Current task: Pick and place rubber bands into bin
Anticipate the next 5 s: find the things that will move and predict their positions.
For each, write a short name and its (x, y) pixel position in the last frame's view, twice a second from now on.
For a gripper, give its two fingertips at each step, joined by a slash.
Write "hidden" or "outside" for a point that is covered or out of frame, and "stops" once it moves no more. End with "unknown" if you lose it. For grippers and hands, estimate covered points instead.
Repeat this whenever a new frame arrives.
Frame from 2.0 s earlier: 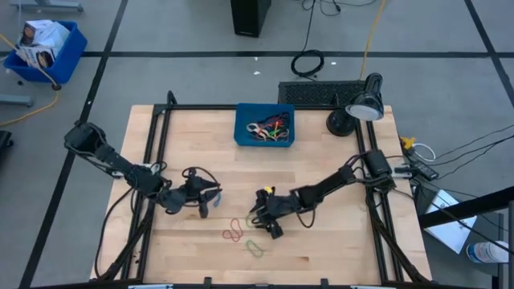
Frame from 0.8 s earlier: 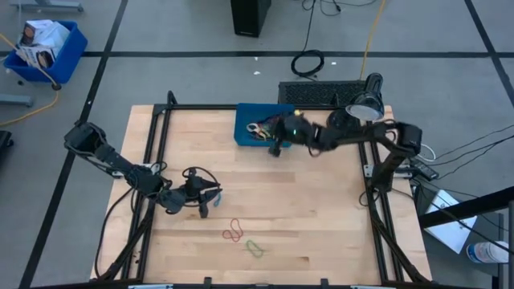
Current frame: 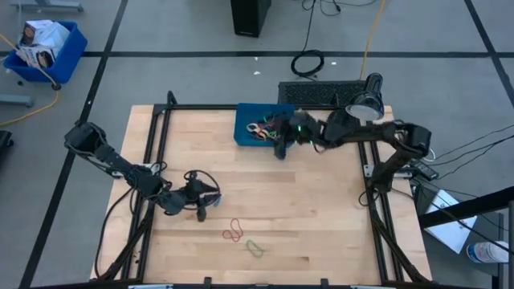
blue rubber band: (217, 199) (217, 199) (217, 199) (225, 199) (239, 198) (258, 166) (256, 140) (258, 133) stops
robot's left gripper: (220, 190)/(221, 195) (213, 205)/(214, 210) (214, 199)/(216, 211) (218, 202)/(221, 209) (231, 201)/(231, 201) (255, 170)/(255, 170) (256, 140)/(256, 140) (255, 126)/(257, 129) (238, 137)/(243, 145) (234, 185)/(235, 193) (223, 202)/(223, 210)
robot's right gripper: (264, 139)/(268, 129) (282, 207)/(280, 197) (292, 201)/(292, 193) (292, 201)/(292, 194) (292, 201)/(292, 193) (292, 201)/(292, 194) (292, 201)/(292, 193) (292, 201)/(292, 194) (293, 201)/(292, 194) (297, 219)/(294, 211) (274, 236)/(271, 228)

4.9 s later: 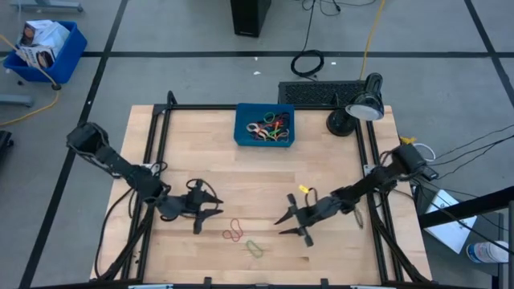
green rubber band: (255, 249) (254, 249) (253, 239) (254, 192) (255, 145) (260, 136) (265, 127) (268, 121) stops
red rubber band: (234, 230) (234, 230) (234, 230) (234, 230) (234, 230) (234, 230) (234, 230) (234, 230) (236, 231) (238, 223) (245, 189)
robot's left gripper: (223, 203)/(224, 212) (222, 198)/(223, 206) (221, 196)/(223, 204) (221, 196)/(222, 204) (220, 197)/(222, 205) (220, 198)/(221, 206) (221, 207)/(222, 216) (237, 236)/(235, 245) (234, 232)/(234, 237) (238, 227)/(238, 227) (252, 174)/(252, 174)
robot's right gripper: (279, 232)/(276, 224) (265, 252)/(259, 237) (259, 251)/(254, 240) (257, 226)/(257, 226) (256, 147)/(256, 146) (266, 122)/(270, 116) (260, 180)/(261, 170) (283, 211)/(283, 202) (293, 225)/(290, 215) (306, 226)/(302, 216) (301, 207)/(301, 198)

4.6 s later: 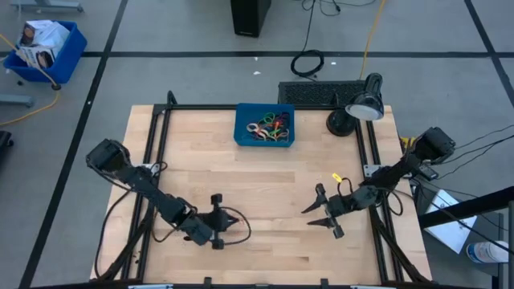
red rubber band: (239, 221) (247, 181) (255, 142) (259, 126) stops
robot's left gripper: (238, 220)/(238, 220) (254, 159)/(254, 160) (243, 115)/(248, 121) (241, 125)/(247, 136) (233, 162)/(233, 163) (214, 176)/(214, 176) (205, 173)/(205, 173) (200, 171)/(200, 171) (198, 167)/(198, 168) (199, 165)/(199, 166) (201, 171)/(201, 172)
robot's right gripper: (307, 224)/(303, 214) (301, 207)/(301, 198) (301, 208)/(300, 198) (301, 208)/(301, 199) (301, 206)/(301, 202) (316, 199)/(316, 199) (317, 188)/(317, 188) (315, 175)/(315, 175) (319, 175)/(319, 175) stops

